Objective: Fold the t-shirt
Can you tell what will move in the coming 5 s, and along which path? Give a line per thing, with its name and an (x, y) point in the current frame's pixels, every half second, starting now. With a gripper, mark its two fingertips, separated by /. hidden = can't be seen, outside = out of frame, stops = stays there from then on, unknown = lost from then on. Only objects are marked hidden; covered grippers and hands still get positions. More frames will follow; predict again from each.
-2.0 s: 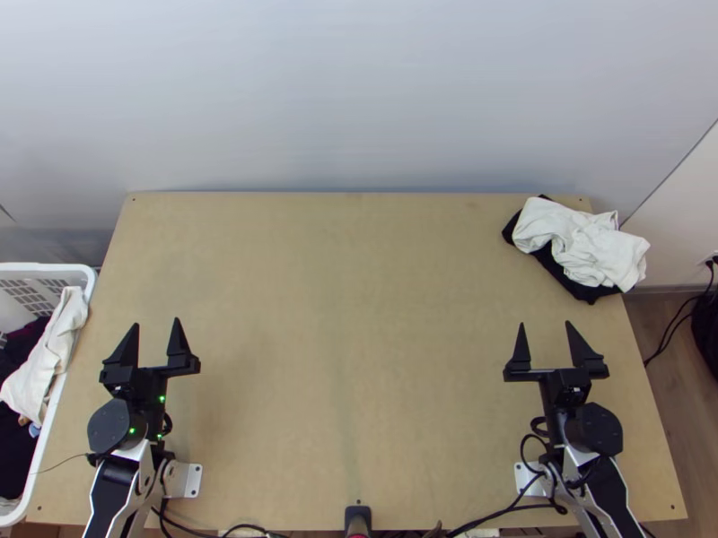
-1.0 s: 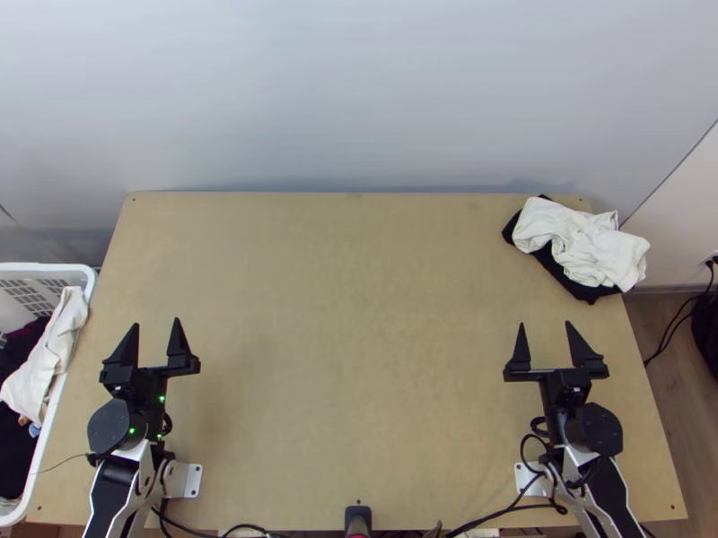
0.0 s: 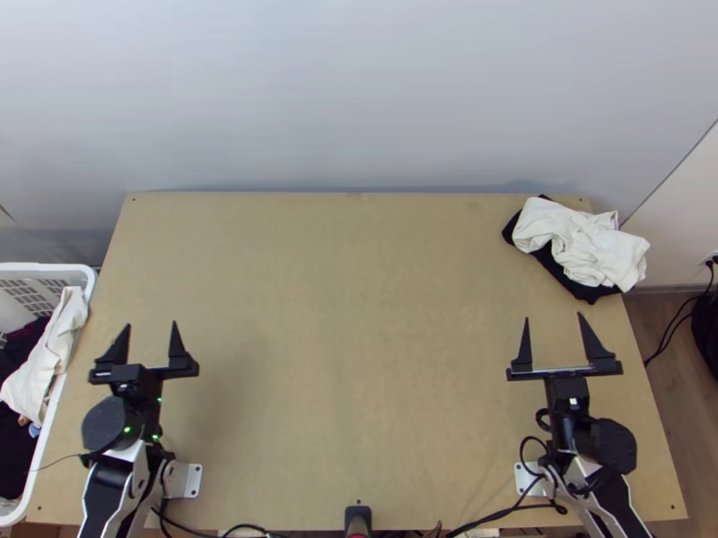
white printed t-shirt: (43, 359) (43, 359) (43, 359) (43, 359) (43, 359) (45, 343) (81, 308) (151, 310) (237, 308) (293, 310) (305, 311)
robot's left gripper: (132, 323)/(179, 321) (78, 300)/(126, 286) (24, 337)/(59, 308) (21, 382)/(49, 350) (46, 370)/(49, 366) (27, 322)/(27, 322) (108, 237)/(108, 237) (272, 258)/(272, 258) (393, 266)/(393, 266) (458, 265)/(480, 275) (380, 237)/(423, 248)
robot's right gripper: (525, 316)/(581, 310) (546, 291)/(605, 292) (560, 261)/(617, 270) (557, 260)/(611, 273) (555, 263)/(608, 276) (557, 263)/(608, 274) (562, 256)/(619, 267) (573, 256)/(629, 268) (578, 260)/(634, 274) (588, 268)/(641, 288) (578, 267)/(630, 286)

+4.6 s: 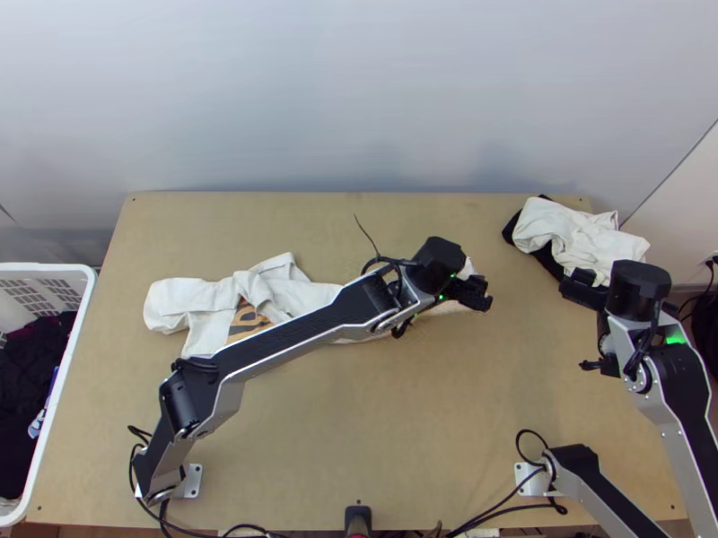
white printed t-shirt: (303, 310) (305, 312) (305, 312) (305, 312) (306, 311) (306, 310) (307, 310) (307, 309) (307, 308) (304, 306) (308, 288)
robot's left gripper: (451, 261)/(485, 275) (354, 238)/(397, 248) (253, 294)/(294, 301) (206, 308)/(245, 310) (207, 301)/(243, 303) (232, 298)/(240, 299) (233, 279)/(233, 279) (230, 268)/(230, 268) (231, 270)/(231, 270) (228, 270)/(228, 270) (210, 238)/(210, 238)
robot's right gripper: (589, 268)/(642, 288) (574, 265)/(625, 284) (538, 260)/(590, 271) (523, 260)/(574, 267) (516, 263)/(566, 269) (478, 270)/(525, 269) (385, 306)/(426, 291) (320, 347)/(356, 328) (300, 342)/(332, 324) (329, 318)/(331, 318) (359, 255)/(360, 255)

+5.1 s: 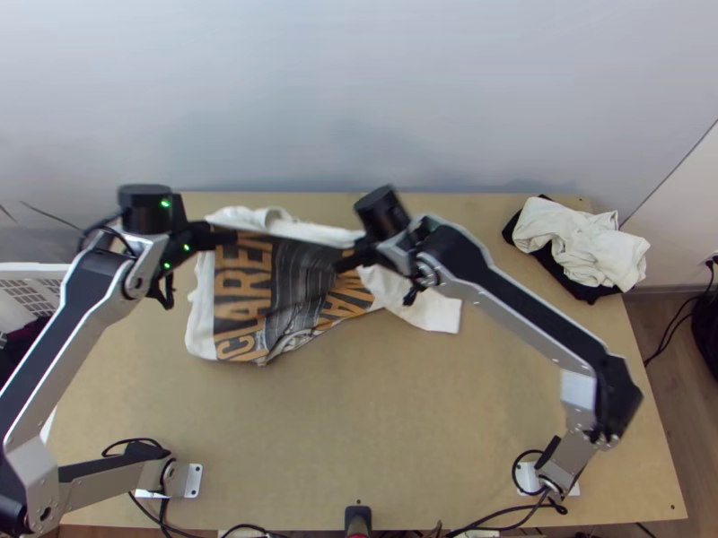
white printed t-shirt: (310, 282) (274, 221) (233, 209) (209, 216) (234, 213) (279, 209) (306, 232) (330, 252) (328, 255) (323, 259) (322, 259)
robot's left gripper: (204, 225)/(204, 225) (128, 143)/(128, 143) outside outside outside (130, 37)/(130, 37) (264, 109)/(264, 109) (297, 127)/(297, 127) (275, 137)/(295, 135) (269, 133)/(308, 127) (269, 148)/(309, 141)
robot's right gripper: (365, 240)/(366, 239) (391, 163)/(393, 162) (430, 135)/(431, 135) (465, 113)/(467, 112) (489, 96)/(491, 96) (445, 141)/(447, 141) (455, 165)/(456, 165) (460, 186)/(461, 186) (445, 190)/(458, 194) (428, 187)/(463, 199) (439, 189)/(476, 203)

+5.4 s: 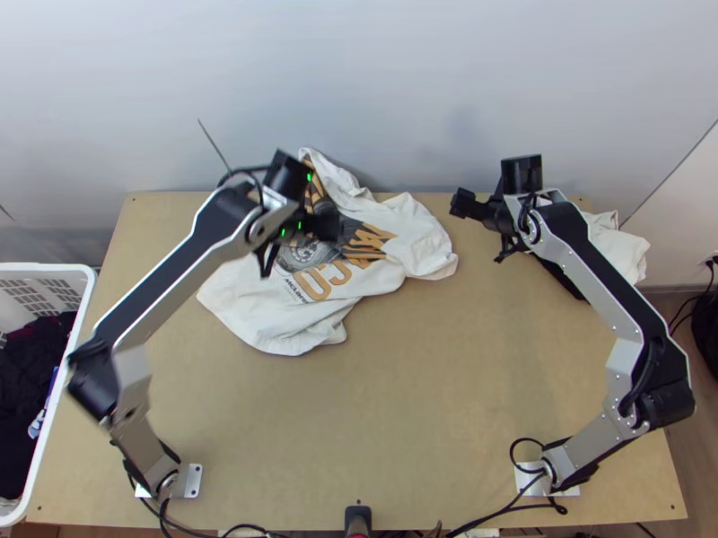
white printed t-shirt: (321, 259) (321, 259) (321, 259) (321, 259) (321, 258) (320, 257) (320, 249) (321, 232) (316, 188) (331, 170) (353, 186)
robot's left gripper: (291, 223)/(332, 227) (303, 306)/(339, 321) (309, 328)/(342, 345) (316, 330)/(344, 346) (330, 334)/(330, 334) (313, 314)/(313, 314) (293, 292)/(293, 292) (227, 225)/(227, 225) (132, 126)/(132, 126) (18, 57)/(18, 57) outside
robot's right gripper: (455, 201)/(492, 215) (456, 212)/(493, 225) (454, 217)/(491, 230) (453, 218)/(490, 230) (437, 233)/(472, 243) (426, 259)/(458, 264) (444, 255)/(444, 255) (478, 207)/(479, 207) (539, 142)/(539, 142) (620, 85)/(621, 86) outside

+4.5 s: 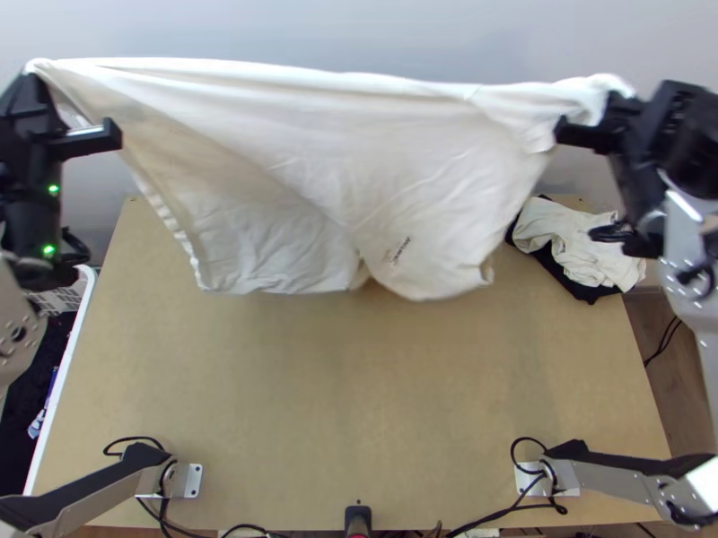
white printed t-shirt: (331, 170) (353, 186) (365, 256) (359, 318) (359, 325) (356, 318) (355, 304) stops
robot's left gripper: (18, 57)/(18, 57) outside outside outside (169, 220)/(169, 220) (199, 212)/(199, 212) (209, 199)/(209, 199) (202, 198)/(220, 193) (177, 197)/(207, 186) (168, 196)/(202, 183) (179, 194)/(213, 181)
robot's right gripper: (620, 85)/(621, 86) outside outside outside (535, 210)/(536, 209) (488, 185)/(489, 185) (473, 177)/(474, 178) (458, 183)/(479, 188) (457, 171)/(495, 183) (460, 174)/(496, 189) (445, 185)/(482, 199)

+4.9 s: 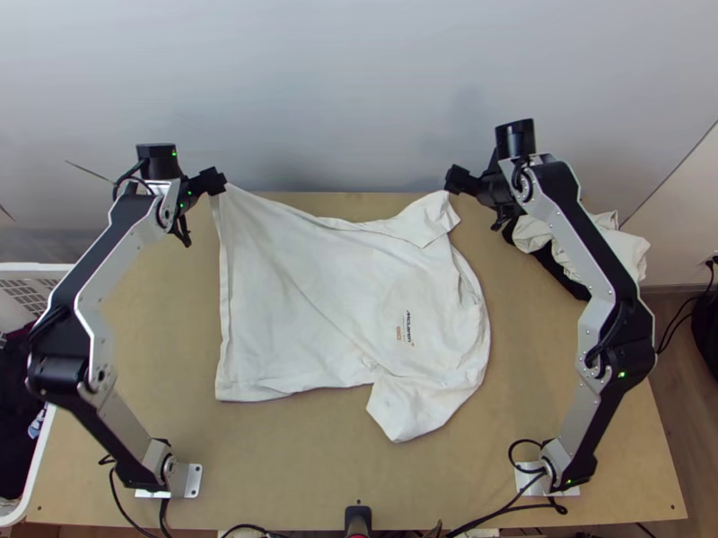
robot's left gripper: (177, 190)/(211, 177) (187, 215)/(219, 204) (180, 225)/(217, 218) (185, 298)/(226, 299) (186, 358)/(226, 363) (202, 384)/(237, 390) (228, 379)/(229, 380) (223, 363)/(223, 363) (216, 356)/(217, 356) (210, 356)/(210, 356) (206, 376)/(206, 376)
robot's right gripper: (448, 183)/(484, 198) (444, 191)/(480, 205) (446, 195)/(484, 208) (455, 216)/(496, 227) (470, 265)/(513, 273) (457, 313)/(500, 314) (440, 354)/(480, 349) (413, 408)/(448, 387) (398, 420)/(428, 400) (420, 404)/(420, 404) (444, 440)/(445, 440)

